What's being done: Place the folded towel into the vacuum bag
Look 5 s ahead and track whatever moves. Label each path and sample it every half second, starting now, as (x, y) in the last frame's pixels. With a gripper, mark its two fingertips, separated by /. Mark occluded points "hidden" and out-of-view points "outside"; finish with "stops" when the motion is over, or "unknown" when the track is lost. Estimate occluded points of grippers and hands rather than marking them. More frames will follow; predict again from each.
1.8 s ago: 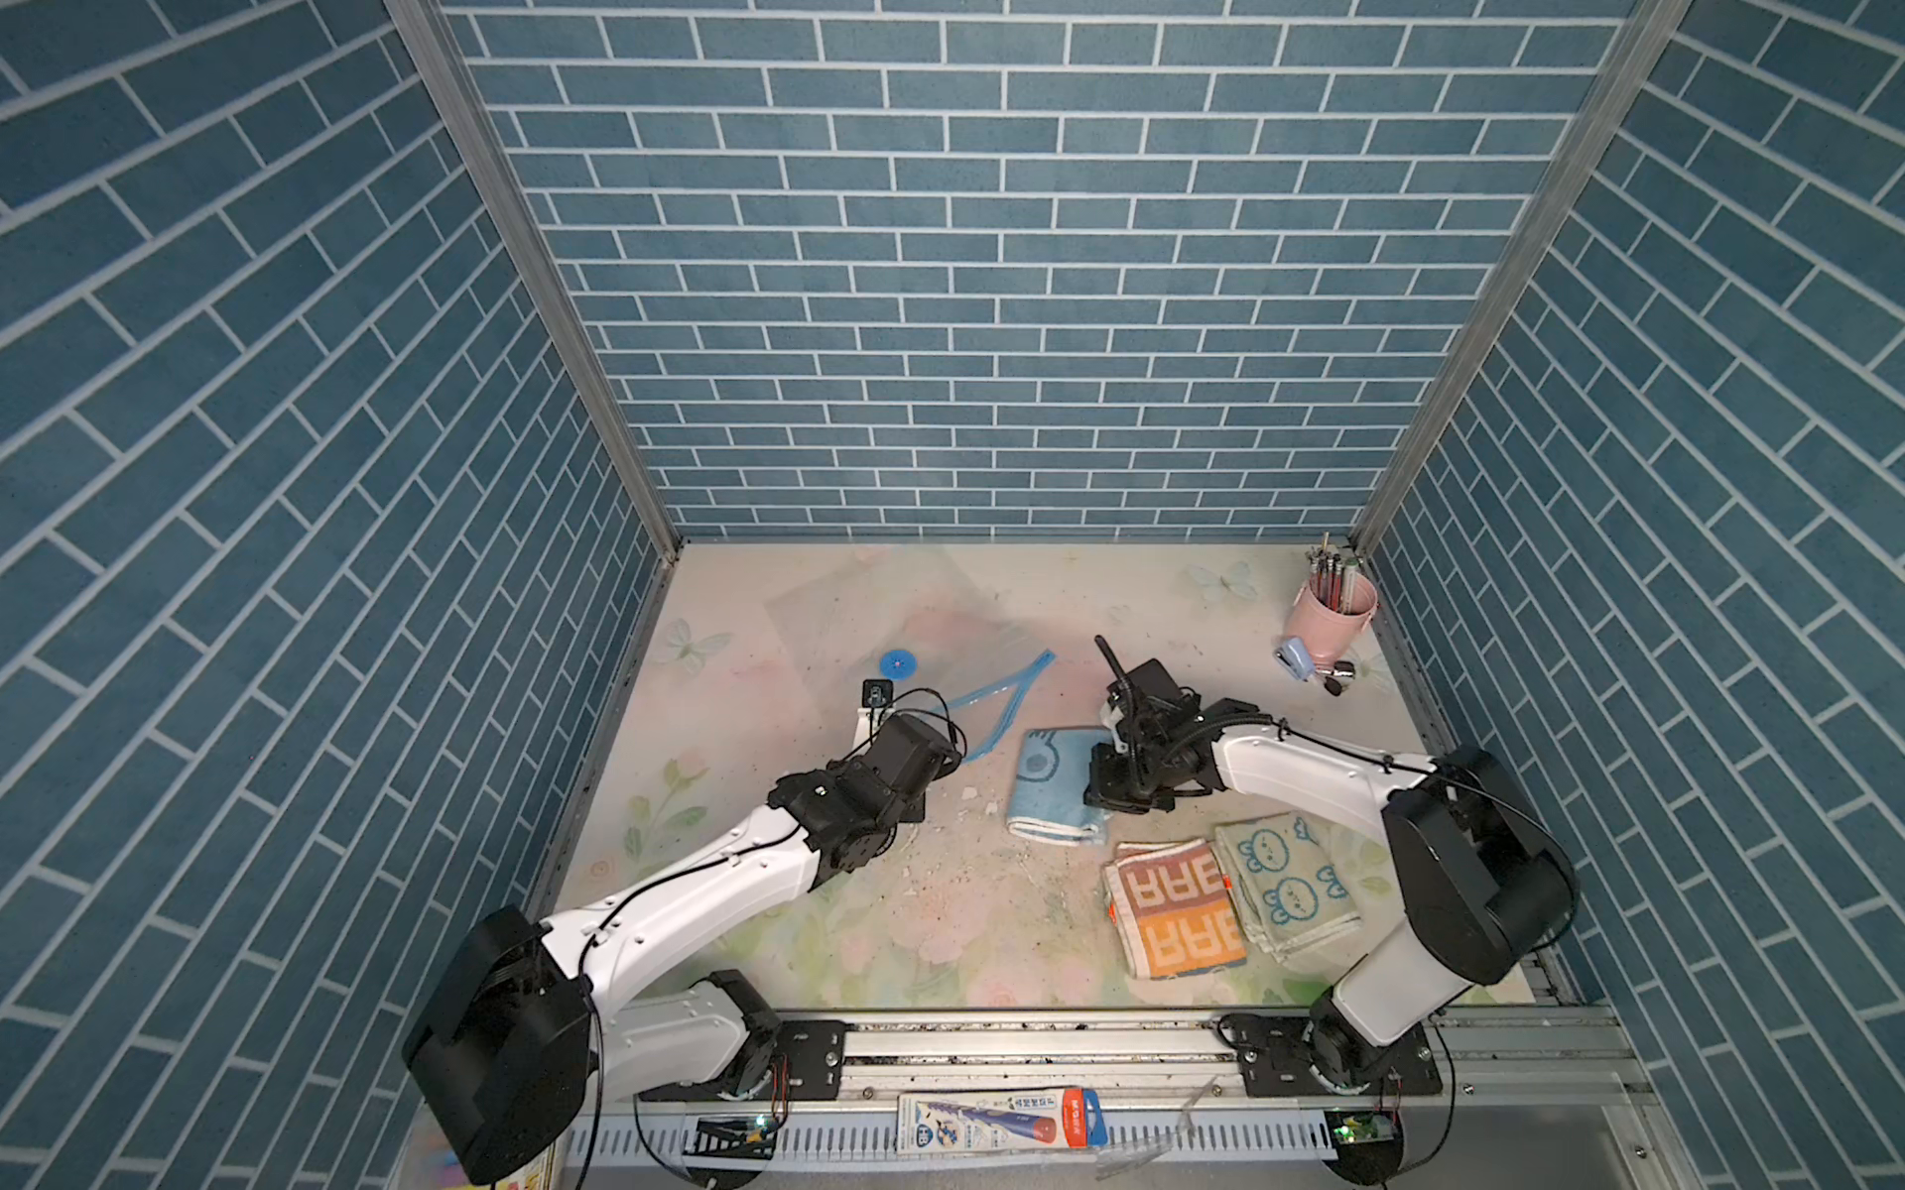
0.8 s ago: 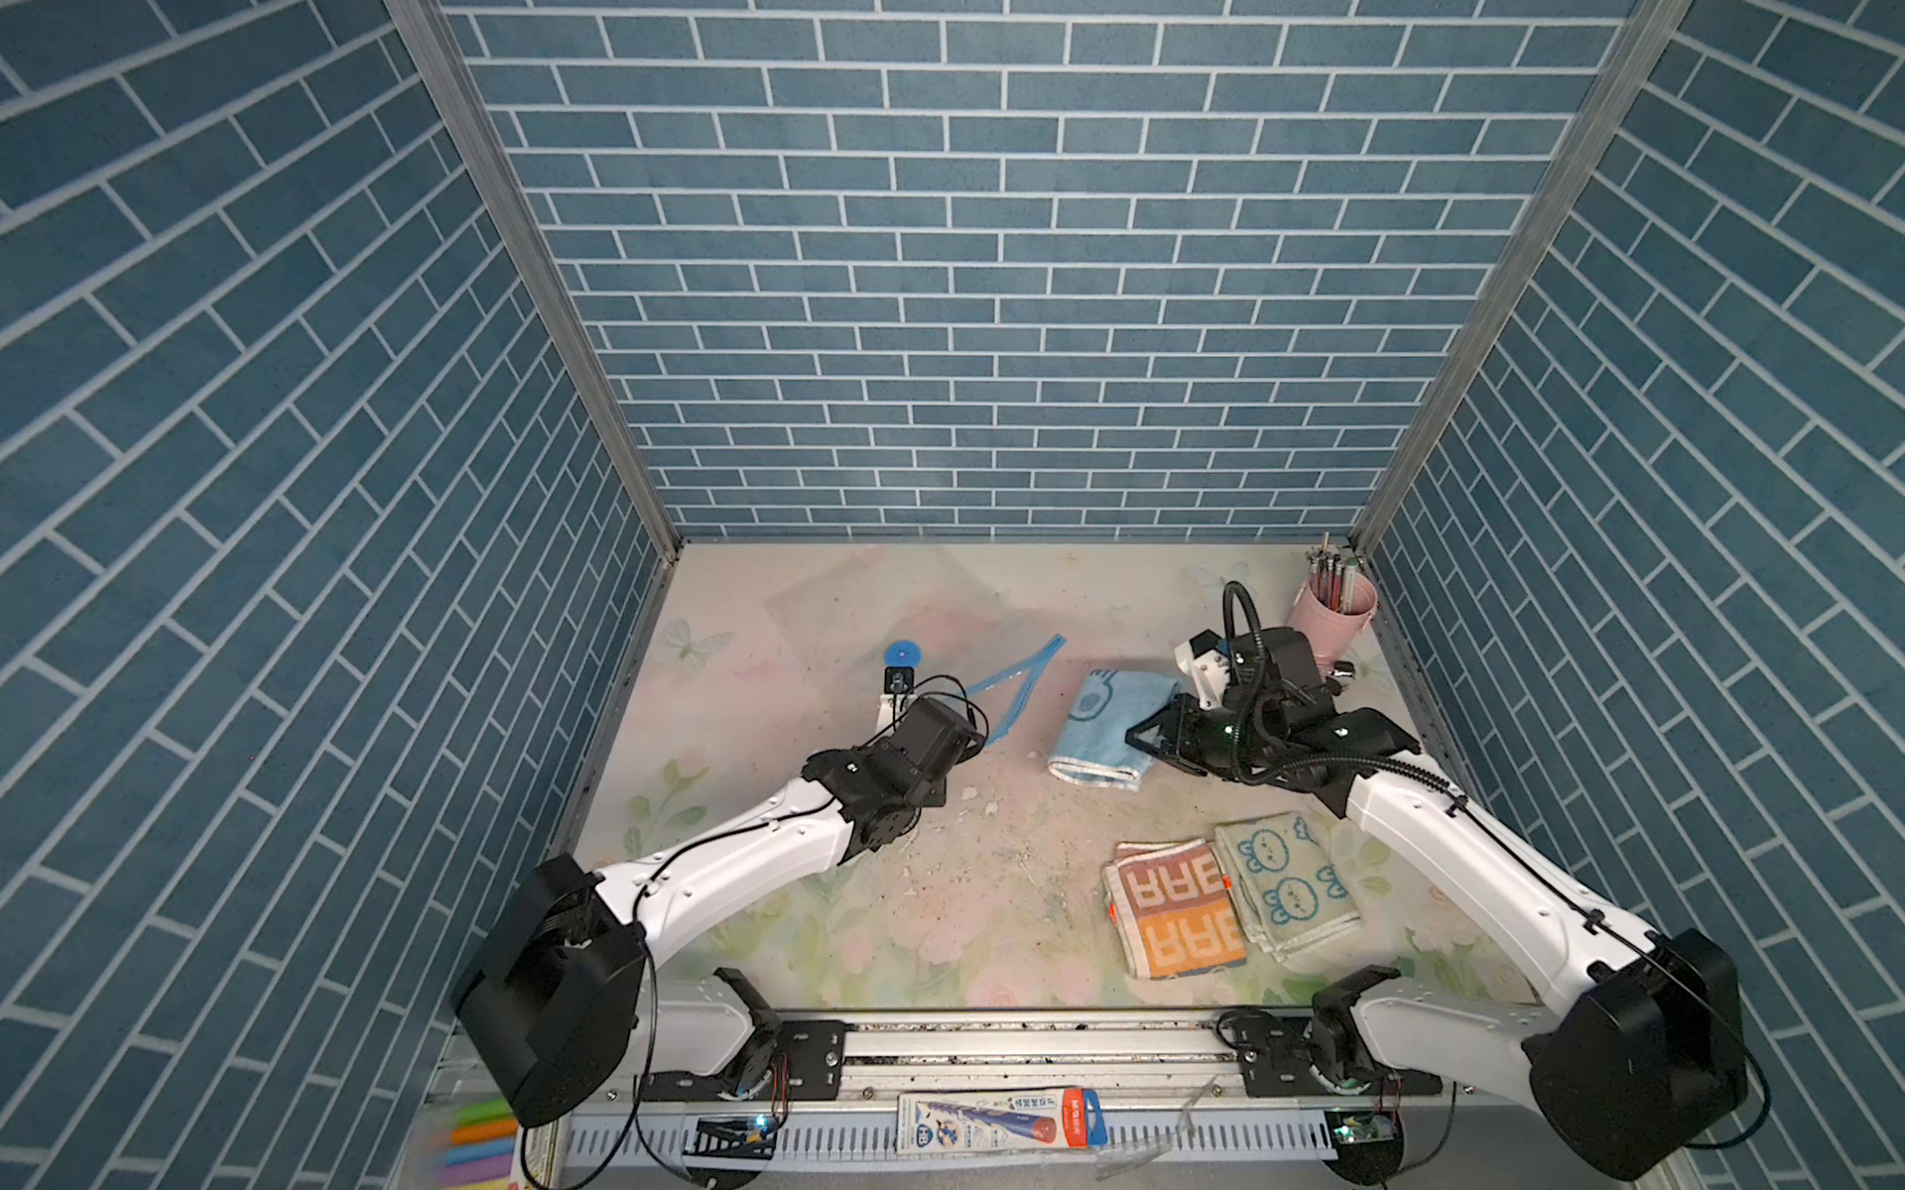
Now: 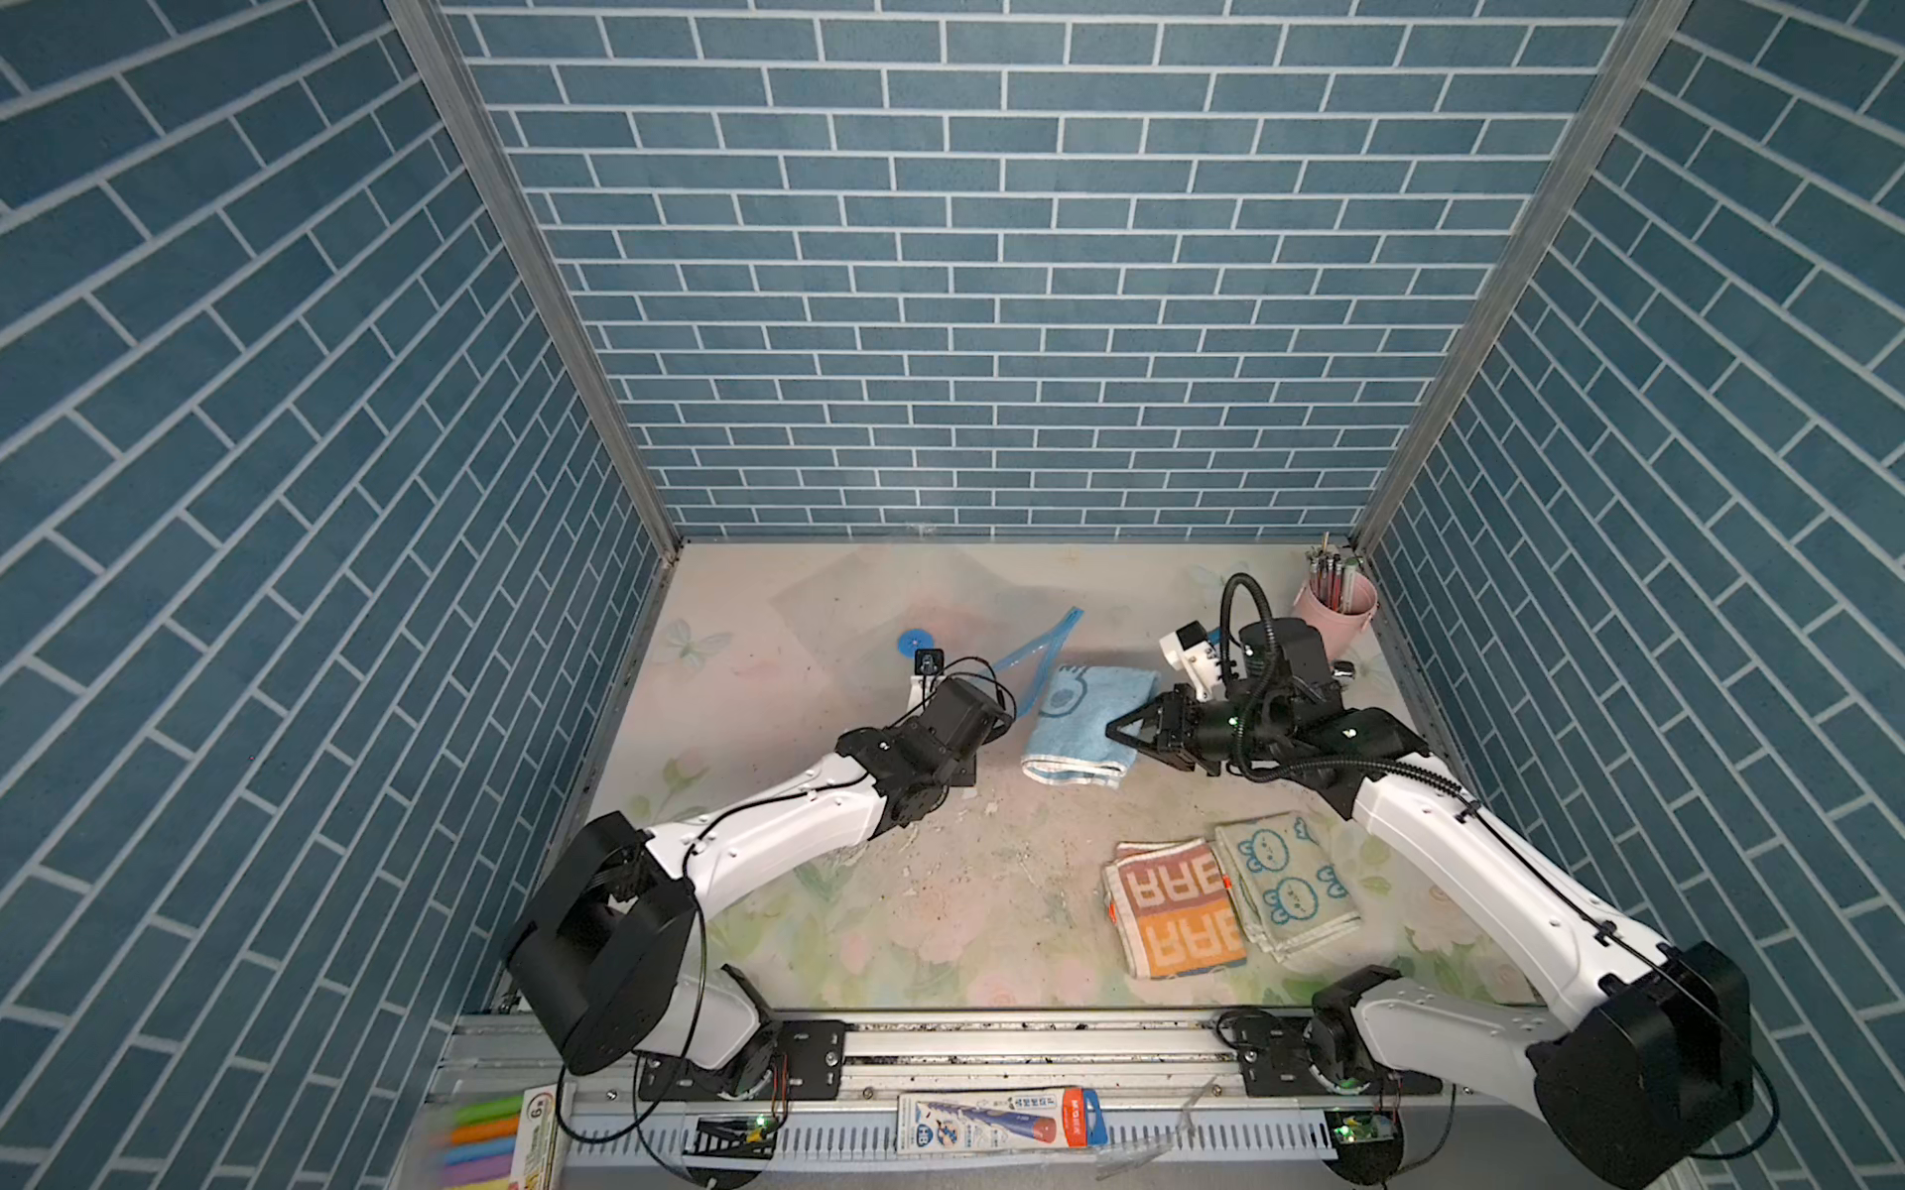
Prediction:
folded blue towel: (1089, 723) (1076, 711) (1066, 700) (1061, 695) (1061, 696) (1055, 695) (1044, 694) (1041, 697) (1040, 702) (1046, 719) (1048, 728)
clear vacuum bag with blue zipper: (932, 637) (941, 637) (948, 638) (952, 640) (965, 640) (978, 641) (979, 643) (979, 644) (981, 647) (991, 657) (994, 660)
robot's left gripper: (937, 737)/(938, 737) (946, 738)/(947, 738) (953, 733)/(954, 733) (969, 735)/(970, 735) (974, 737)/(975, 737) (980, 731)/(981, 731) stops
robot's right gripper: (1109, 732)/(1113, 735) (1090, 713)/(1094, 716) (1082, 705)/(1086, 709) (1070, 693)/(1074, 697) (1063, 695)/(1066, 699) (1059, 701)/(1063, 705) (1046, 686)/(1050, 689) (1072, 675)/(1076, 679) (1053, 687)/(1058, 690) (1062, 696)/(1084, 713) (1119, 685)/(1146, 708)

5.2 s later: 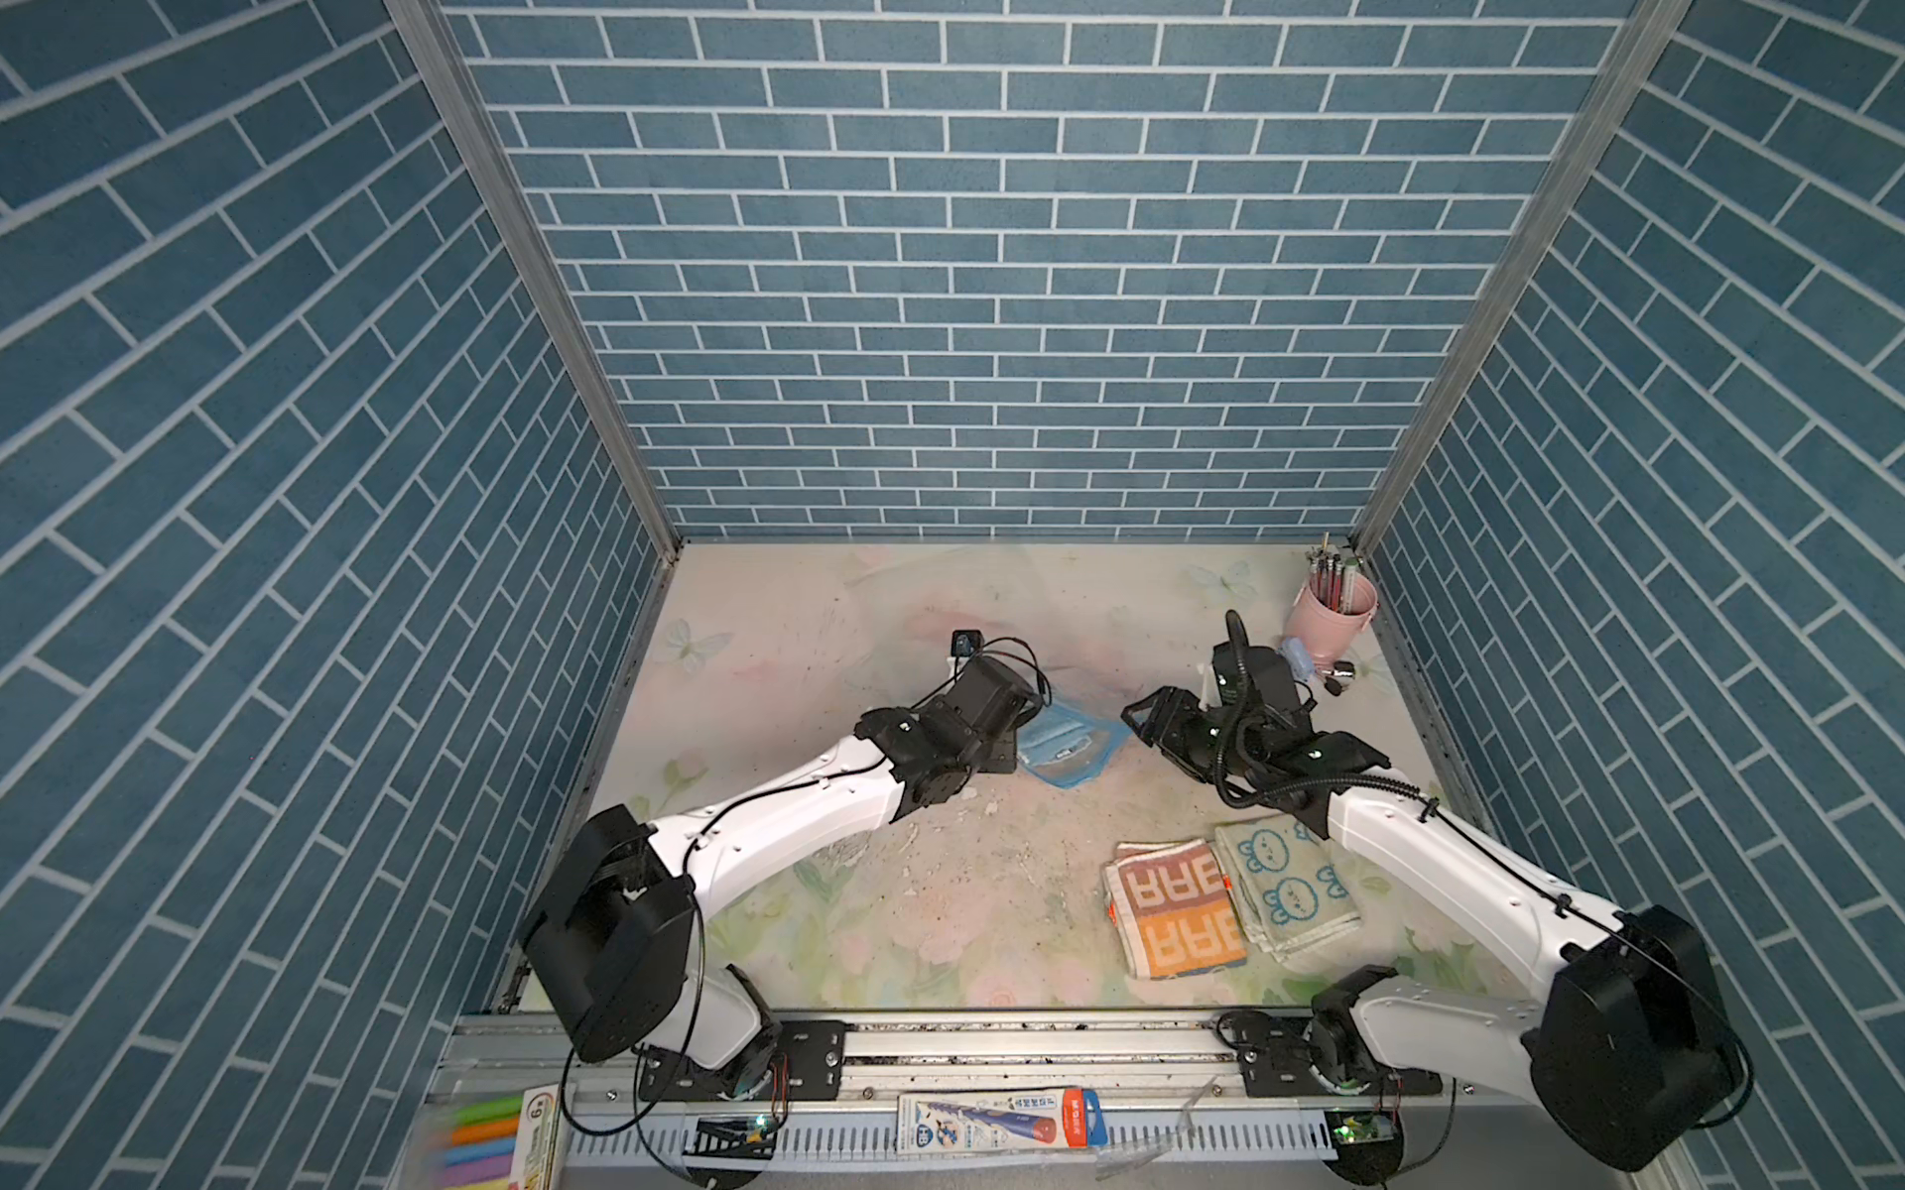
folded blue towel: (1048, 729) (1042, 732) (1037, 734) (1024, 725) (977, 695) (945, 685) hidden hidden hidden hidden hidden
clear vacuum bag with blue zipper: (994, 660) (994, 663) (994, 663) (992, 661) (989, 660) (978, 658) (964, 649) (952, 634) (941, 616) (917, 583) (897, 571)
robot's left gripper: (986, 726)/(987, 726) (982, 724)/(983, 724) (980, 727)/(981, 727) (971, 722)/(972, 722) (950, 724)/(951, 725) (935, 722)/(936, 722) (916, 689)/(918, 689) (907, 633)/(908, 633) (894, 609)/(895, 610) (862, 554)/(863, 554) (845, 497)/(847, 497)
robot's right gripper: (1126, 711)/(1153, 734) (1119, 712)/(1139, 731) (1125, 712)/(1130, 717) (1124, 705)/(1125, 705) (1128, 654)/(1129, 654) (1109, 623)/(1109, 623) (1090, 587)/(1090, 587) (1083, 550)/(1084, 550) (1079, 508)/(1080, 508) (1051, 455)/(1052, 455) (1033, 420)/(1033, 421)

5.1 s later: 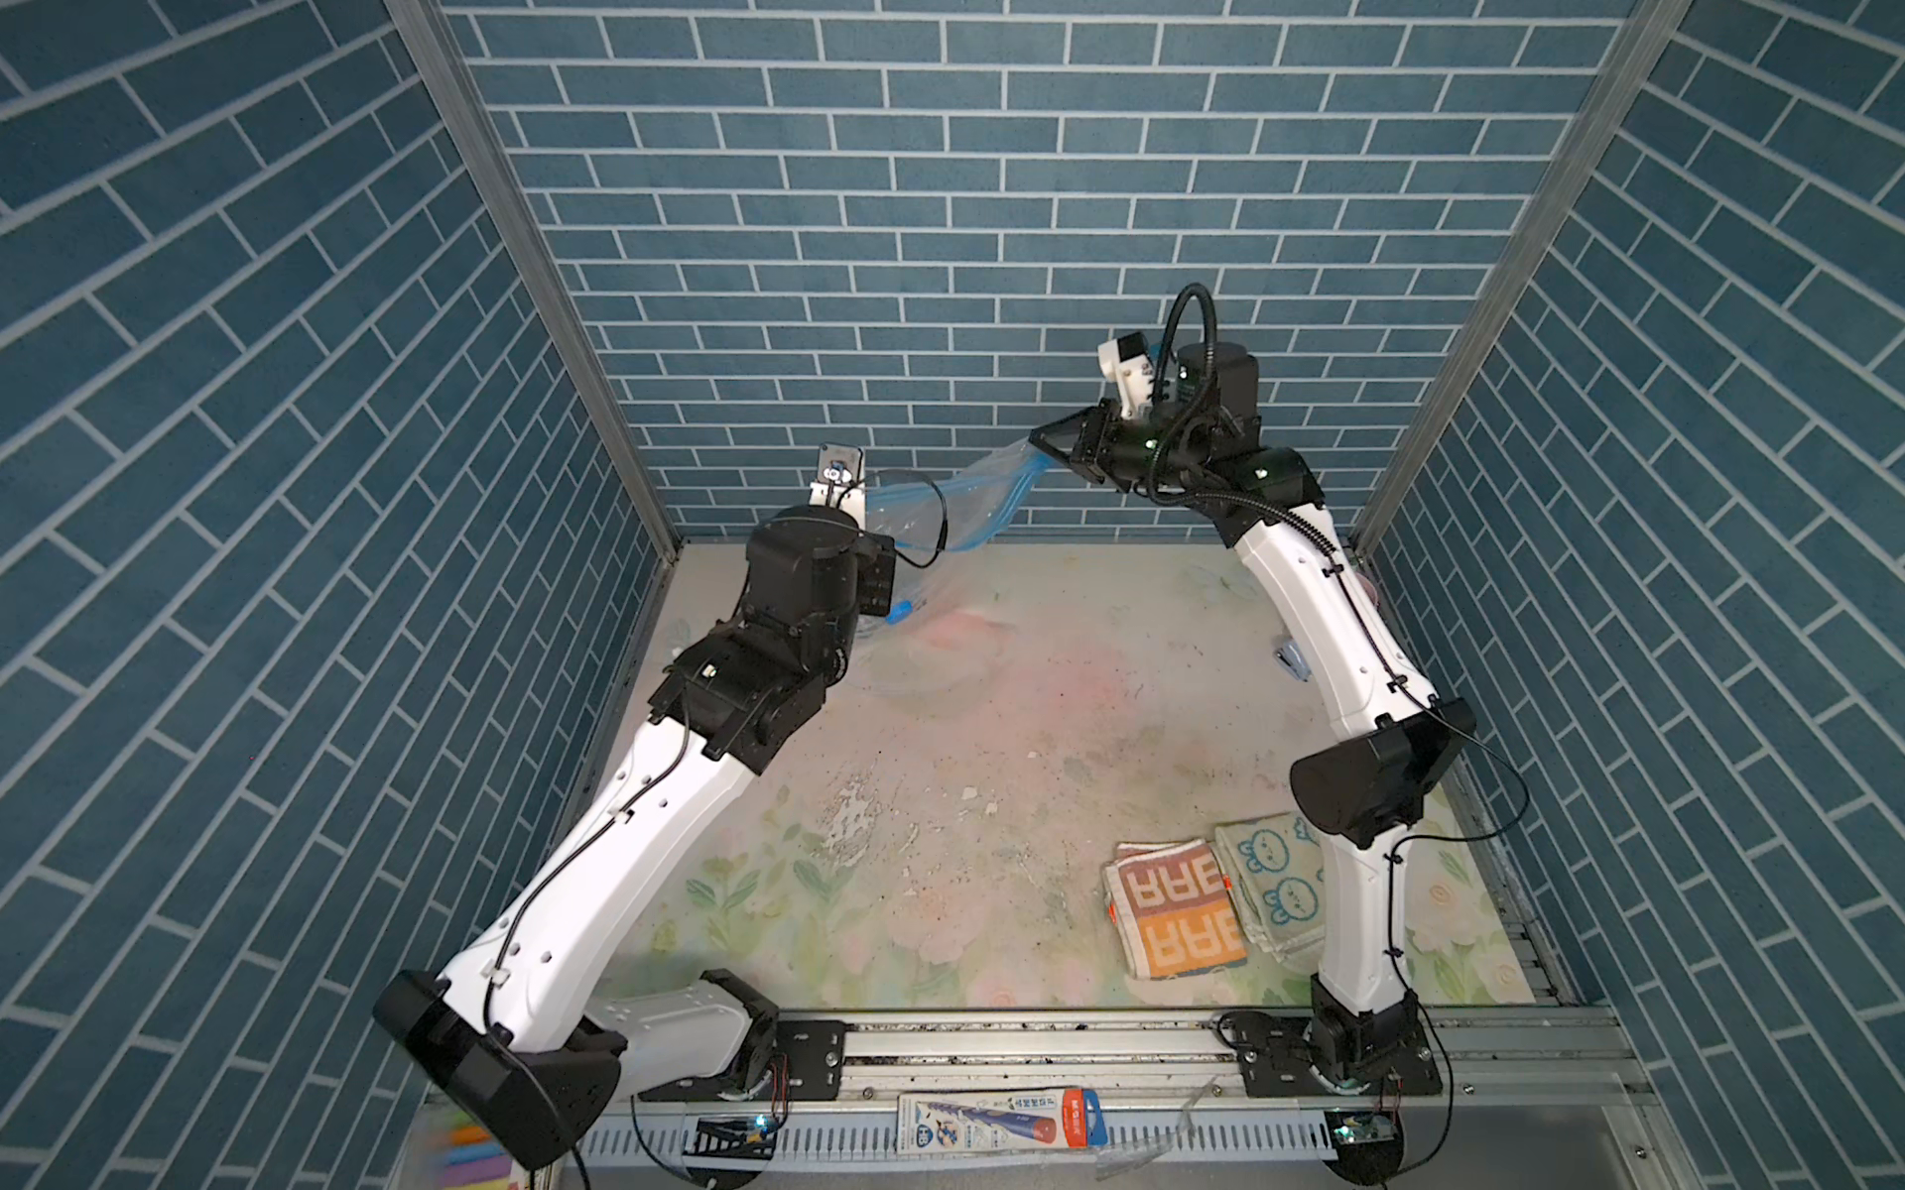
folded blue towel: hidden (857, 649) (872, 620) (869, 612) stops
clear vacuum bag with blue zipper: (893, 568) (904, 641) (927, 652) (930, 663) (931, 682) (931, 695) (933, 689) (924, 672) stops
folded orange lettered towel: (1176, 907) (1176, 907) (1176, 907) (1176, 907) (1176, 907) (1176, 907) (1176, 907) (1176, 907) (1175, 907) (1161, 890) (1117, 824)
robot's left gripper: (847, 518)/(848, 518) (855, 672)/(856, 672) (892, 754)/(893, 754) (903, 782)/(904, 782) (909, 815)/(910, 816) (914, 837)/(915, 838) (931, 816)/(932, 816) (916, 789)/(917, 789) (911, 784)/(912, 784) stops
robot's right gripper: (1032, 442)/(1032, 443) (1031, 587)/(1031, 587) (1062, 637)/(1062, 638) (1064, 667)/(1064, 667) (1087, 691)/(1095, 696) (1122, 697)/(1147, 710) (1155, 802)/(1185, 814) (1138, 873)/(1176, 876) (1132, 893)/(1171, 891) (1118, 876)/(1158, 880) (1094, 782)/(1128, 785)

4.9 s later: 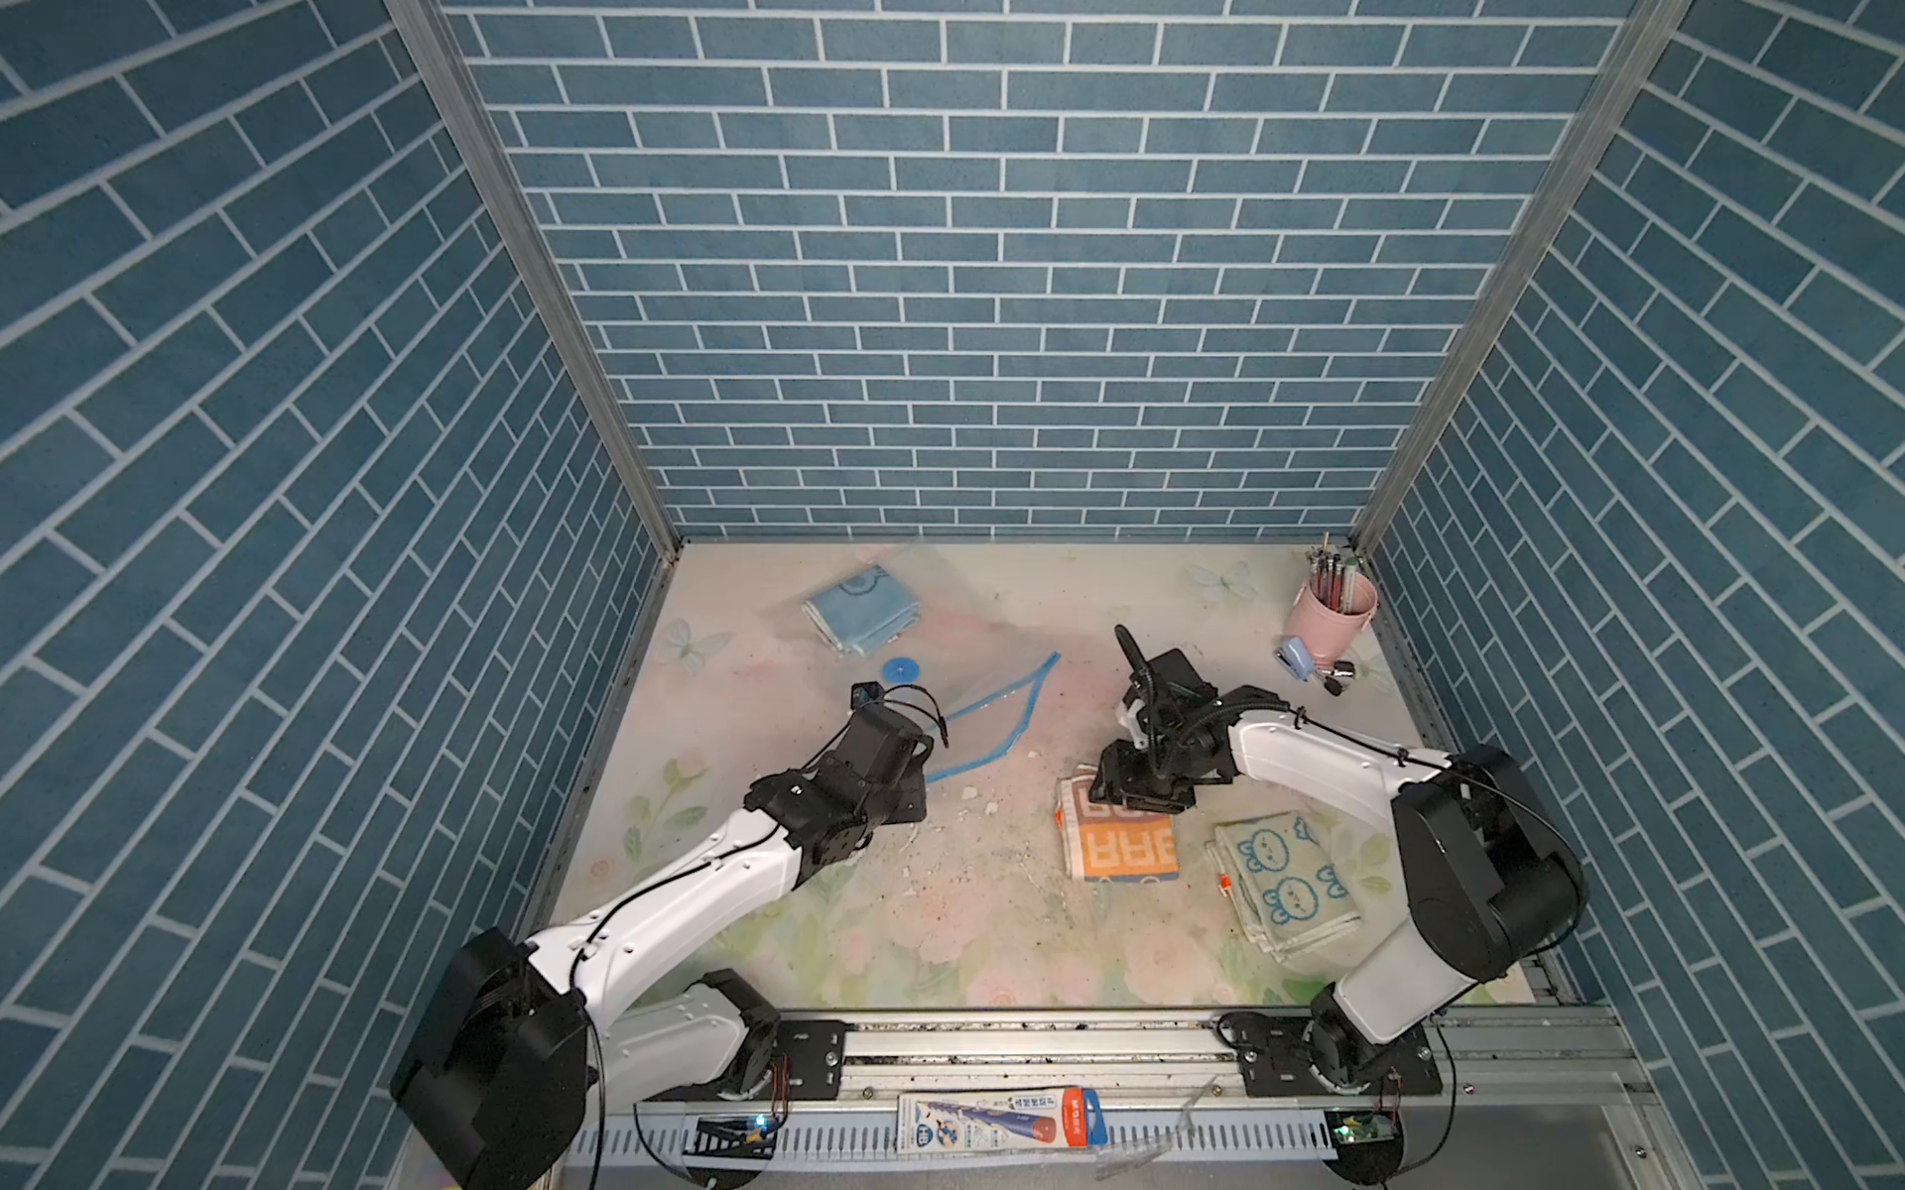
folded orange lettered towel: (1116, 824) (1119, 824) (1119, 826) (1124, 829) (1131, 833) (1131, 833) (1114, 845) (1089, 869) stops
robot's right gripper: (1089, 795)/(1124, 802) (1102, 754)/(1141, 737) (1114, 806)/(1143, 792) (1135, 814)/(1148, 810) (1135, 791)/(1178, 779) (1123, 815)/(1163, 802) (1119, 819)/(1155, 814) (1087, 843)/(1123, 834) (1111, 823)/(1136, 791) (1095, 856)/(1120, 835) (1093, 864)/(1121, 845)

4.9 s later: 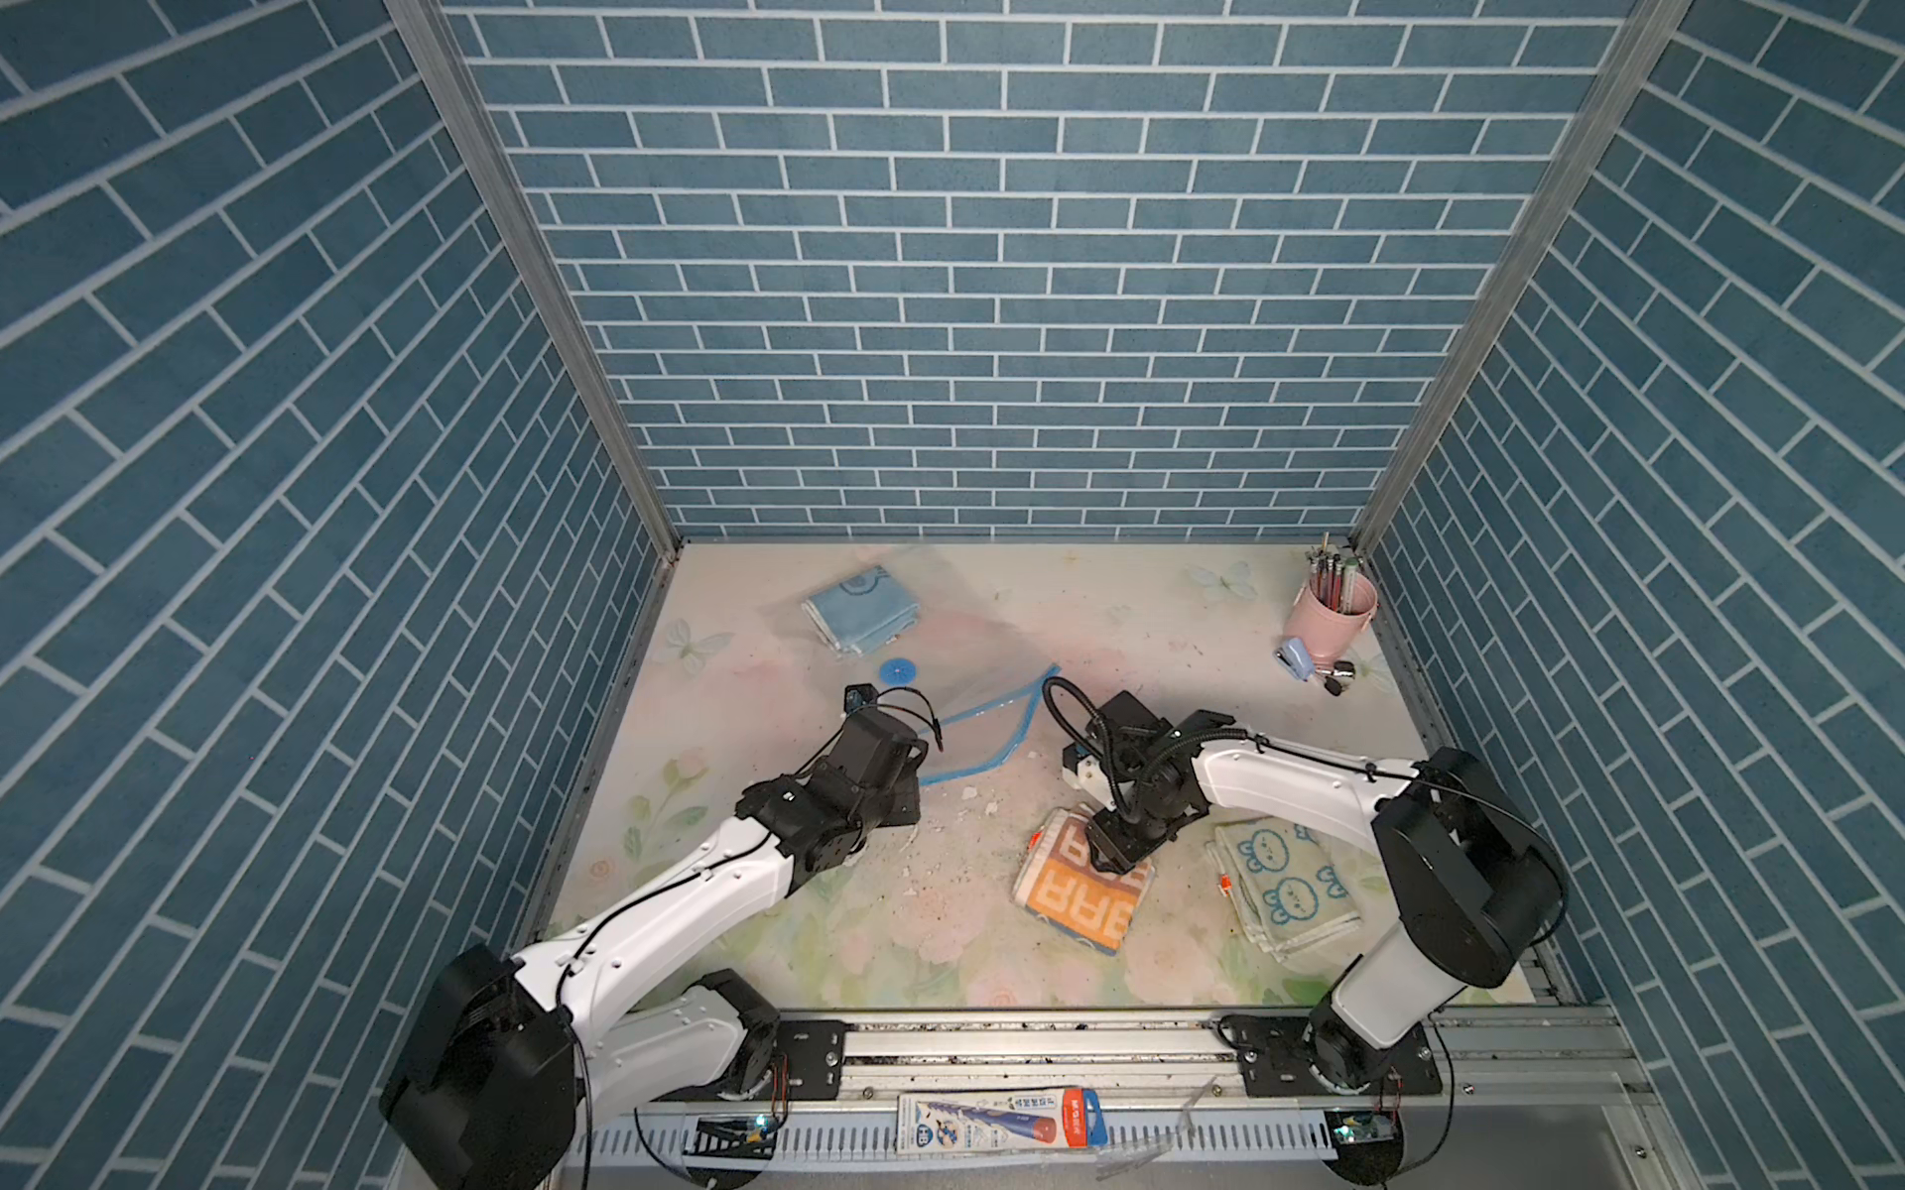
folded orange lettered towel: (1083, 878) (1089, 850) (1094, 822) (1089, 801) (1089, 803) (1089, 803) (1073, 801) (1066, 800) (1077, 792) (1088, 775) (1091, 763)
robot's right gripper: (1094, 864)/(1121, 845) (1099, 858)/(1114, 851) (1116, 825)/(1129, 827) (1107, 795)/(1132, 818) (1141, 761)/(1183, 782) (1111, 802)/(1153, 820) (1087, 795)/(1115, 806) (1091, 805)/(1096, 808) (1096, 796)/(1100, 797) (1106, 771)/(1110, 773) (1114, 759)/(1117, 760)

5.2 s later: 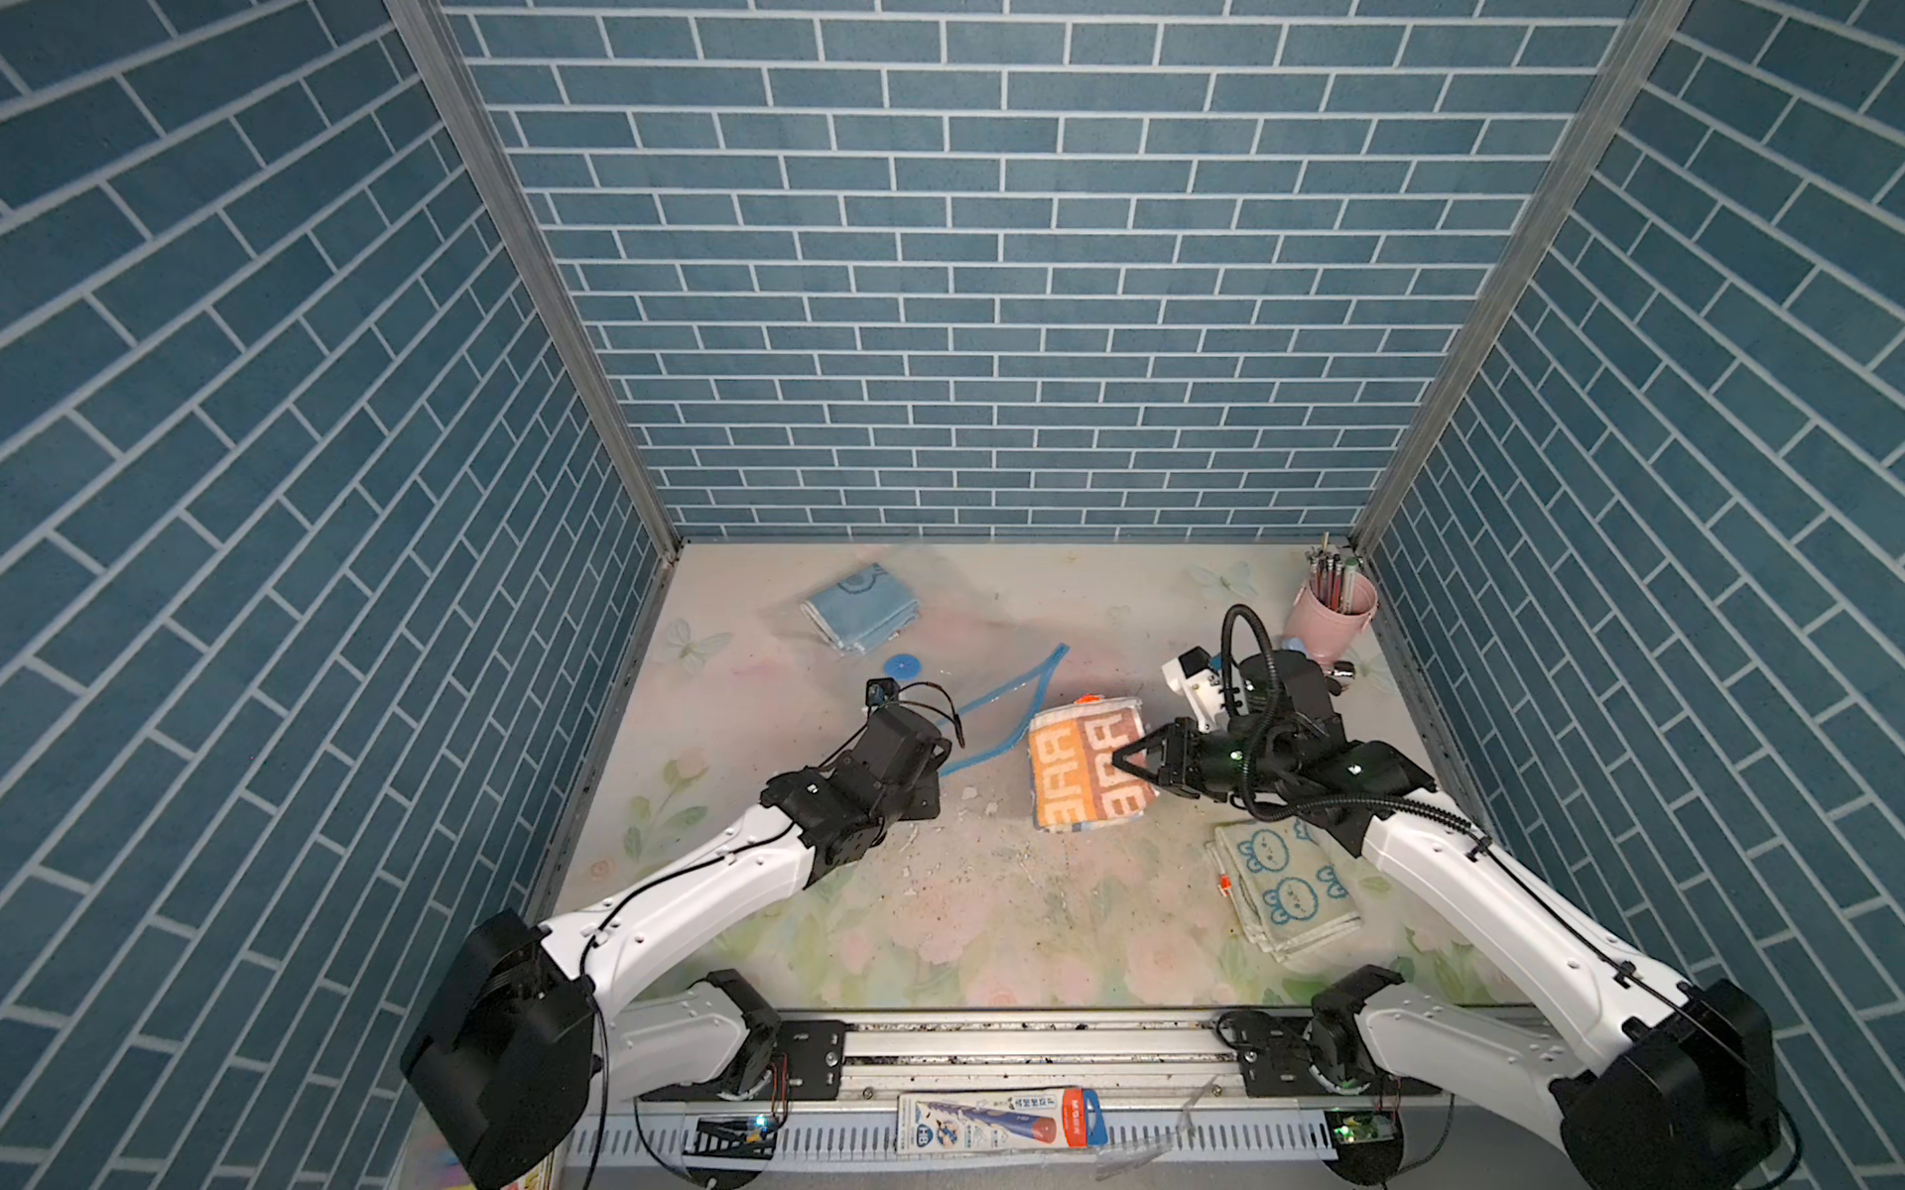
clear vacuum bag with blue zipper: (920, 660) (929, 652) (931, 652) (935, 652) (941, 652) (950, 652) (953, 653) (958, 662) (967, 671) stops
folded orange lettered towel: (1089, 762) (1077, 759) (1070, 732) (1072, 702) (1071, 696) (1060, 693) (1058, 696) (1067, 711) (1068, 725) (1054, 735) (1057, 738)
robot's left gripper: (914, 771)/(915, 771) (938, 761)/(939, 761) (946, 760)/(947, 760) (951, 757)/(952, 757) (963, 752)/(964, 752) (977, 744)/(977, 744) (984, 741)/(985, 741) (996, 753)/(997, 753) stops
robot's right gripper: (1116, 760)/(1119, 761) (1104, 757)/(1106, 760) (1090, 733)/(1091, 736) (1095, 699)/(1097, 702) (1085, 696)/(1087, 699) (1063, 687)/(1065, 689) (1065, 694)/(1068, 697) (1078, 703)/(1080, 706) (1064, 717)/(1067, 720) (1065, 728)/(1076, 739) (1113, 686)/(1140, 713)

